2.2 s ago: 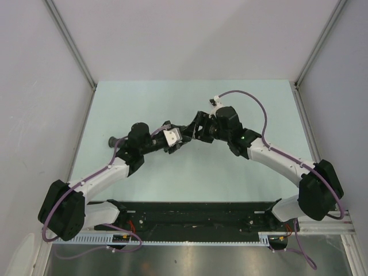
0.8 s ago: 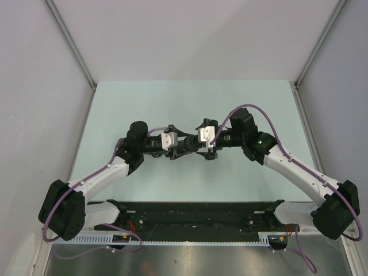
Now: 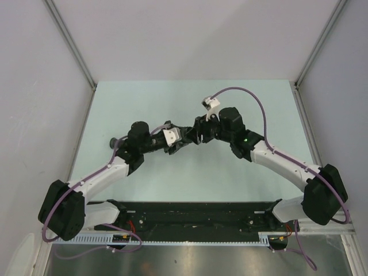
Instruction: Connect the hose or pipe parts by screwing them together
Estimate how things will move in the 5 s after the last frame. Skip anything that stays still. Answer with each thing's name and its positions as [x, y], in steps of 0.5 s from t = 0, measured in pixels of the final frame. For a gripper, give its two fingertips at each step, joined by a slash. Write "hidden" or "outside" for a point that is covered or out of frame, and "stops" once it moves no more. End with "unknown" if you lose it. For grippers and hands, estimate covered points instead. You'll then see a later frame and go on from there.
dark corrugated hose: [151, 143] [149, 143] [153, 147] [157, 150] [158, 151] [152, 145] [151, 144] [154, 146] [158, 151] [158, 152] [152, 144]
dark threaded pipe fitting: [190, 134] [189, 130] [191, 137] [193, 143] [193, 145] [191, 137] [191, 134] [193, 137] [195, 144] [194, 146] [191, 137]
robot's left gripper: [184, 130]/[189, 143] [182, 128]/[188, 140] [186, 132]/[190, 146] [189, 137]/[191, 151] [190, 140]/[191, 154] [187, 133]/[191, 146] [185, 129]/[190, 142] [188, 131]/[192, 145] [192, 138]/[193, 152] [193, 140]/[193, 154] [186, 132]/[190, 145]
robot's right gripper: [185, 135]/[193, 131] [180, 128]/[194, 130] [196, 139]/[204, 119] [198, 154]/[197, 131] [193, 151]/[191, 140] [187, 138]/[194, 134] [181, 129]/[195, 132] [197, 127]/[210, 114] [199, 154]/[200, 131] [197, 152]/[196, 139] [187, 141]/[193, 135]

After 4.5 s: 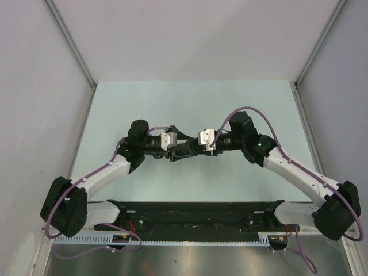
dark corrugated hose: [158, 152] [151, 144] [147, 145] [150, 146] [154, 149] [158, 152] [156, 150] [148, 144] [150, 144] [156, 149] [158, 152]
dark threaded pipe fitting: [194, 147] [190, 136] [188, 128] [190, 133] [192, 140] [194, 146] [193, 142] [189, 131] [190, 131] [193, 142] [195, 148]
robot's left gripper: [193, 140]/[193, 154] [185, 131]/[189, 144] [177, 127]/[183, 138] [184, 128]/[189, 140] [191, 137]/[193, 151] [192, 140]/[193, 154] [189, 137]/[192, 150] [180, 128]/[186, 140] [184, 127]/[189, 140] [190, 135]/[192, 150] [193, 142]/[193, 156]
robot's right gripper: [196, 150]/[196, 140] [187, 140]/[193, 134] [175, 127]/[185, 134] [194, 121]/[207, 114] [204, 154]/[203, 131] [198, 153]/[197, 137] [193, 147]/[195, 136] [182, 131]/[190, 133] [188, 122]/[201, 123] [201, 146]/[206, 125] [200, 160]/[197, 136]

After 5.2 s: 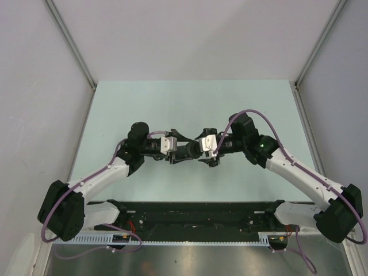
dark corrugated hose: [159, 152] [155, 147] [150, 141] [152, 142] [155, 148] [156, 151] [156, 152] [152, 144] [148, 139] [149, 140] [153, 145]
dark threaded pipe fitting: [194, 150] [191, 139] [188, 128] [188, 130] [190, 140] [192, 147] [191, 148] [187, 136] [186, 126] [186, 128] [189, 137]
robot's left gripper: [193, 143]/[193, 157] [188, 134]/[191, 148] [182, 125]/[187, 137] [183, 123]/[189, 136] [186, 132]/[188, 146] [189, 141]/[189, 155] [190, 142]/[189, 157] [183, 131]/[186, 144] [180, 121]/[186, 133] [182, 124]/[188, 136] [184, 129]/[188, 143]
robot's right gripper: [198, 159]/[195, 139] [188, 144]/[192, 134] [180, 126]/[190, 130] [194, 117]/[209, 116] [205, 148]/[208, 124] [200, 158]/[197, 135] [194, 156]/[191, 142] [183, 141]/[189, 132] [179, 124]/[189, 127] [191, 121]/[205, 122] [198, 150]/[202, 128]

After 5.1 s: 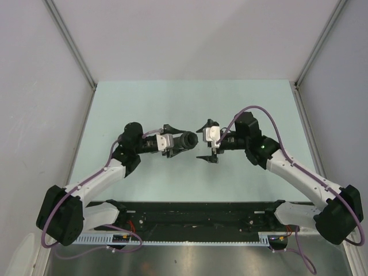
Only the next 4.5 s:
dark corrugated hose: [155, 147] [158, 151] [154, 146] [151, 140] [147, 140] [142, 142] [143, 142] [144, 141] stops
dark threaded pipe fitting: [190, 140] [191, 147] [189, 140] [187, 131] [185, 130] [183, 132] [187, 133] stops
robot's left gripper: [187, 134]/[189, 148] [190, 141]/[190, 155] [186, 134]/[188, 148] [181, 127]/[186, 140] [179, 123]/[184, 135] [180, 128]/[184, 139] [182, 127]/[187, 139] [183, 125]/[189, 139] [174, 107]/[188, 126] [154, 120]/[172, 134]
robot's right gripper: [197, 156]/[197, 132] [195, 156]/[192, 138] [185, 146]/[188, 134] [180, 132]/[190, 129] [192, 125]/[209, 122] [220, 117]/[238, 120] [219, 120]/[236, 122] [222, 119]/[239, 121] [216, 125]/[232, 125] [211, 138]/[225, 135]

